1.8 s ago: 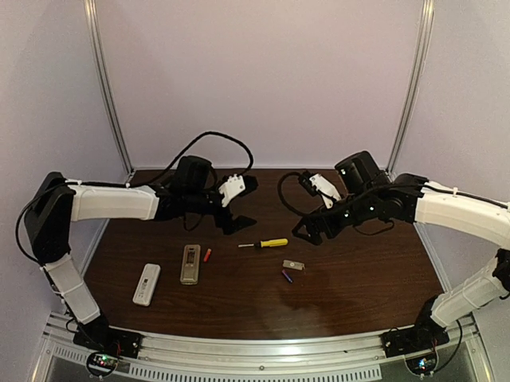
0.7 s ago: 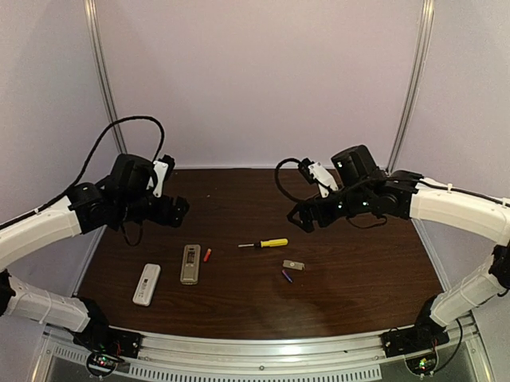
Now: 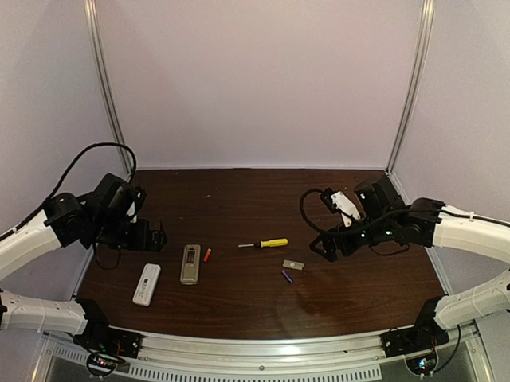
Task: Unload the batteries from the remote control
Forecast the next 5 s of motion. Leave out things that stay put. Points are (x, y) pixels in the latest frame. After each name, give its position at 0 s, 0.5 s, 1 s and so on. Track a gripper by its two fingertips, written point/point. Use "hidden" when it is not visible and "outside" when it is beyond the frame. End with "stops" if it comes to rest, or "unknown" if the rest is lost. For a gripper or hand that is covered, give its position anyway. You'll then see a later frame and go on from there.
white remote control: (147, 284) (147, 284) (147, 284) (147, 284) (148, 282) (149, 280) (150, 277) (168, 282) (199, 294) (220, 298) (233, 297)
white battery cover with label: (144, 290) (144, 290) (144, 290) (144, 290) (146, 288) (149, 286) (151, 282) (169, 288) (200, 301) (221, 305) (234, 303)
robot's left gripper: (135, 239)/(166, 239) (125, 266)/(156, 264) (120, 289)/(152, 286) (135, 295)/(167, 294) (139, 289)/(170, 289) (140, 290)/(166, 289) (146, 290)/(162, 288) (153, 286)/(170, 283) (197, 305)/(217, 305) (218, 314)/(237, 316) (228, 307)/(251, 307)
robot's right gripper: (311, 247)/(335, 232) (311, 260)/(334, 245) (302, 249)/(324, 234) (309, 243)/(330, 228) (316, 240)/(338, 226) (319, 237)/(342, 227) (325, 233)/(348, 225) (326, 233)/(350, 224) (326, 235)/(350, 225) (325, 238)/(348, 227) (326, 240)/(349, 229)

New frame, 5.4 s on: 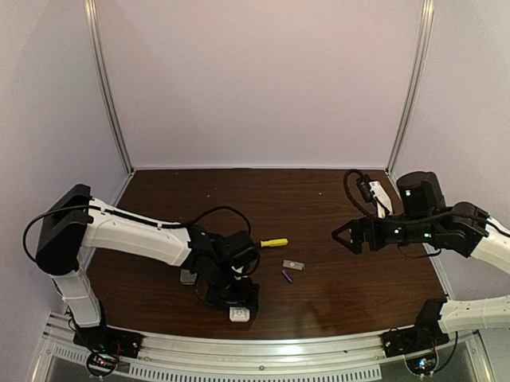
white remote control: (237, 299) (242, 300) (247, 297) stops
white battery cover with label: (238, 306) (248, 304) (254, 296) (257, 291) stops
robot's left gripper: (230, 310)/(258, 310) (244, 312)/(270, 313) (272, 299)/(296, 300) (270, 273)/(294, 276) (227, 245)/(253, 258) (201, 225)/(225, 246) (203, 219)/(226, 243) (207, 214)/(228, 235) (205, 220)/(225, 240) (198, 220)/(218, 241) (195, 224)/(215, 244)
robot's right gripper: (333, 235)/(357, 226) (335, 233)/(360, 225) (336, 235)/(361, 226) (338, 237)/(361, 224) (328, 231)/(351, 213) (307, 244)/(319, 216) (297, 266)/(302, 235) (289, 275)/(291, 246) (279, 284)/(280, 254) (268, 294)/(267, 263) (259, 303)/(258, 274)

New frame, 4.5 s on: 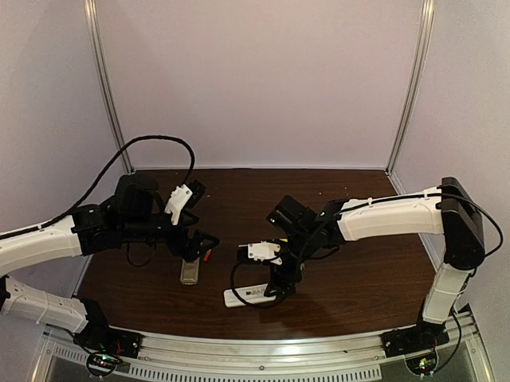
white remote control: (249, 295) (249, 295) (250, 295) (250, 295) (252, 279) (254, 253) (269, 220) (279, 210) (289, 207) stops
white battery cover with label: (257, 291) (257, 291) (257, 292) (257, 293) (259, 278) (263, 254) (278, 223) (289, 214) (299, 212) stops
robot's left gripper: (198, 220)/(218, 241) (195, 224)/(215, 244) (193, 222)/(213, 242) (192, 224)/(212, 244) (189, 224)/(208, 244) (191, 210)/(213, 224) (198, 200)/(221, 206) (226, 200)/(246, 200) (258, 198)/(272, 191) (271, 204)/(280, 197) (276, 203)/(281, 197)
robot's right gripper: (267, 294)/(266, 264) (258, 303)/(257, 275) (260, 306)/(259, 286) (259, 304)/(258, 288) (259, 296)/(260, 280) (262, 265)/(268, 248) (275, 234)/(285, 217) (288, 222)/(299, 205) (296, 225)/(306, 207) (295, 225)/(304, 206) (293, 220)/(303, 201)

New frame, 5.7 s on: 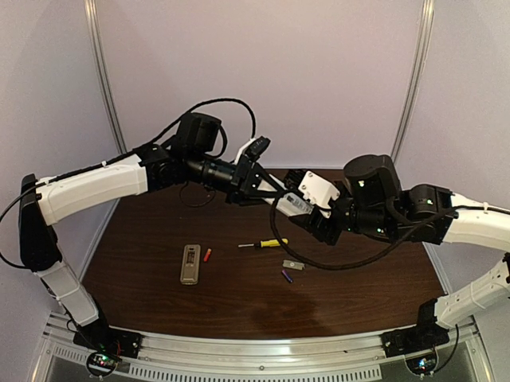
white remote control: (288, 199) (288, 199) (280, 208) (261, 214) (258, 216) (268, 210) (272, 207) (277, 198) (281, 184) (283, 179) (283, 179)
white battery cover with label: (298, 204) (298, 204) (289, 211) (270, 217) (267, 219) (278, 212) (282, 210) (287, 200) (292, 185) (295, 180) (295, 180)
robot's left gripper: (279, 199)/(283, 194) (280, 199)/(282, 196) (274, 205)/(277, 203) (255, 207)/(260, 206) (253, 216)/(258, 215) (265, 207)/(270, 206) (266, 208)/(270, 207) (268, 188)/(272, 187) (275, 181)/(278, 179) stops
robot's right gripper: (292, 218)/(302, 200) (292, 218)/(302, 200) (295, 211)/(322, 180) (305, 201)/(339, 187) (303, 203)/(335, 205) (301, 205)/(331, 210) (306, 190)/(339, 196) (308, 164)/(335, 181) (292, 170)/(316, 189) (288, 170)/(310, 188) (290, 168)/(312, 186)

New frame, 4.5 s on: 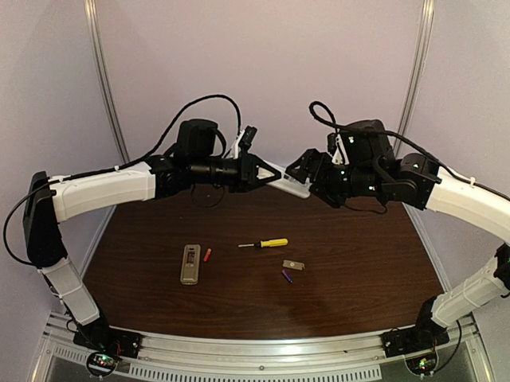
white remote control: (283, 179) (283, 179) (283, 179) (284, 181) (283, 183) (282, 184) (276, 184) (271, 178) (267, 171) (265, 162) (265, 158)
white battery cover with label: (295, 180) (295, 180) (294, 179) (295, 182) (294, 183) (293, 185) (288, 185) (283, 180) (280, 172) (278, 163) (277, 159)
robot's left gripper: (276, 179)/(280, 176) (277, 178)/(280, 176) (277, 178)/(280, 176) (278, 180)/(281, 178) (278, 183)/(281, 181) (277, 184)/(280, 182) (272, 185)/(275, 183) (266, 179)/(270, 177) (262, 172)/(266, 170) (262, 163)/(265, 161) (260, 160)/(264, 158)
robot's right gripper: (288, 170)/(311, 188) (289, 168)/(312, 186) (288, 166)/(308, 183) (288, 170)/(308, 186) (288, 173)/(308, 188) (285, 175)/(305, 190) (279, 177)/(298, 191) (275, 170)/(292, 185) (275, 161)/(290, 176) (275, 152)/(289, 167) (277, 148)/(288, 163)

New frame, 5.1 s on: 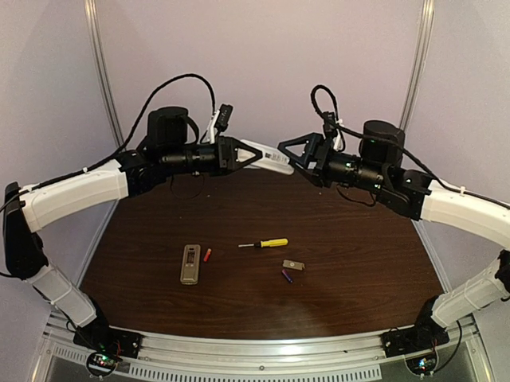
white remote control: (265, 157) (265, 153) (267, 151) (269, 156) (271, 160) (272, 163) (272, 162) (274, 165) (280, 177) (282, 186) (279, 188)
robot's left gripper: (260, 159)/(263, 157) (261, 155)/(263, 153) (262, 153)/(264, 151) (263, 156)/(266, 154) (266, 160)/(269, 158) (267, 164)/(270, 162) (267, 162)/(270, 160) (276, 177)/(279, 175) (278, 184)/(282, 182) (274, 184)/(278, 183) (267, 191)/(271, 189)
robot's right gripper: (278, 147)/(288, 162) (281, 143)/(289, 158) (284, 142)/(291, 156) (284, 148)/(292, 161) (286, 154)/(294, 166) (286, 158)/(295, 170) (287, 156)/(295, 168) (291, 128)/(288, 141) (292, 126)/(287, 138) (287, 136)/(287, 147) (285, 139)/(290, 149)

